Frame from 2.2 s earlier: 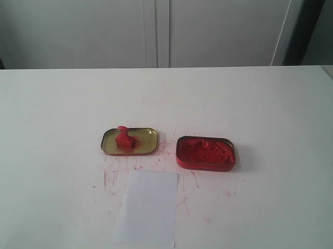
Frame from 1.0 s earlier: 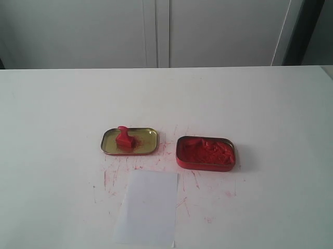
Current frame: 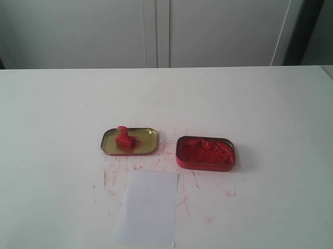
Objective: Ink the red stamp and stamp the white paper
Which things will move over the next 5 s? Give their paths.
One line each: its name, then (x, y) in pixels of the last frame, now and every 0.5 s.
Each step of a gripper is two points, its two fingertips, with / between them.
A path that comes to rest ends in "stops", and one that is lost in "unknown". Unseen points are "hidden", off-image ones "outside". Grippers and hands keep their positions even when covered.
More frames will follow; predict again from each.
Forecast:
robot's right gripper: outside outside outside outside outside (291, 98)/(291, 98) (245, 97)/(245, 97) (197, 95)/(197, 95) (168, 99)/(168, 99) (141, 104)/(141, 104) (122, 120)/(122, 120)

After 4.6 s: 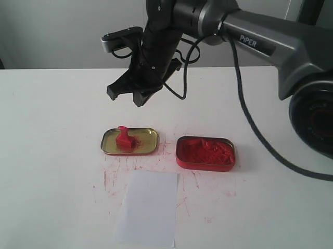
red stamp: (125, 139) (125, 139) (125, 139) (125, 139) (125, 139) (125, 138) (126, 129) (159, 135) (200, 141) (209, 142) (210, 143)
robot's right gripper: (137, 106)/(137, 106) (113, 121)/(116, 117) (115, 129)/(123, 118) (118, 140)/(126, 129) (119, 139)/(126, 130) (122, 138)/(125, 134) (120, 127)/(124, 124) (148, 136)/(152, 133) (199, 138)/(204, 135) (203, 147)/(208, 145) (203, 149)/(208, 146)

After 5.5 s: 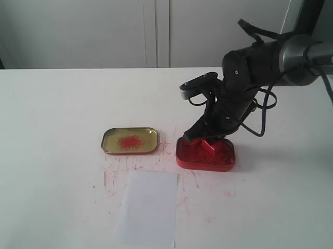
red stamp: (210, 144) (207, 146) (204, 149) (202, 149) (202, 146) (200, 143) (197, 143) (194, 142) (181, 142) (162, 157) (150, 185)
robot's right gripper: (207, 144)/(211, 141) (202, 146)/(206, 144) (201, 155)/(205, 153) (199, 154)/(204, 152) (200, 144)/(205, 142) (195, 140)/(200, 139) (198, 139)/(203, 138) (192, 134)/(197, 134) (185, 134)/(190, 134) (152, 154)/(157, 151) (144, 191)/(148, 186)

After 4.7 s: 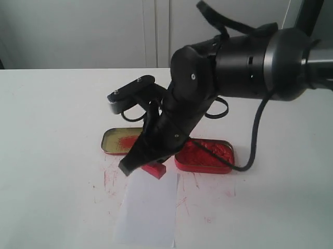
red stamp: (155, 167) (146, 198) (149, 193) (150, 197) (151, 203) (152, 206) (152, 206) (152, 206) (153, 206) (156, 199) (158, 190)
white paper: (148, 209) (148, 209) (148, 209) (148, 209) (148, 209) (148, 209) (148, 209) (148, 209) (149, 208) (149, 206) (142, 212)
robot's right gripper: (148, 163)/(153, 159) (136, 192)/(141, 188) (137, 184)/(144, 182) (150, 192)/(157, 191) (146, 193)/(152, 192) (148, 197)/(154, 196) (149, 203)/(155, 201) (149, 204)/(155, 202) (147, 198)/(153, 197) (151, 191)/(157, 190) (152, 179)/(158, 178)

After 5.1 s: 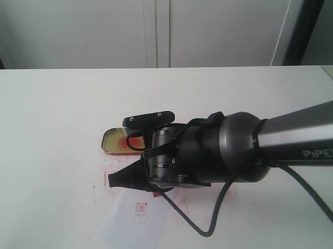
red stamp: (159, 188) (151, 173) (137, 154) (128, 138) (136, 138) (167, 149) (126, 160) (117, 165) (115, 167) (114, 170) (116, 172)
robot's right gripper: (152, 176)/(158, 175) (143, 166)/(149, 166) (124, 141)/(130, 142) (121, 127)/(126, 128) (133, 130)/(139, 129) (158, 149)/(163, 146) (120, 153)/(126, 152) (100, 156)/(105, 158) (90, 157)/(96, 160) (109, 163)/(114, 166) (107, 162)/(119, 169)

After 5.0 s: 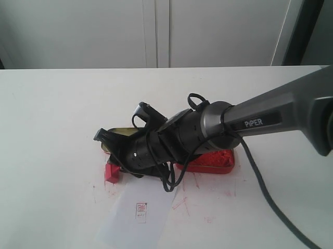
red stamp: (116, 172) (120, 170) (122, 169) stops
robot's right gripper: (107, 162)/(119, 169) (114, 154)/(129, 163) (122, 145)/(137, 154) (121, 127)/(131, 132) (115, 125)/(115, 125) (175, 149)/(175, 149) (238, 145)/(238, 145) (284, 156)/(284, 156) (314, 162)/(314, 162) outside outside

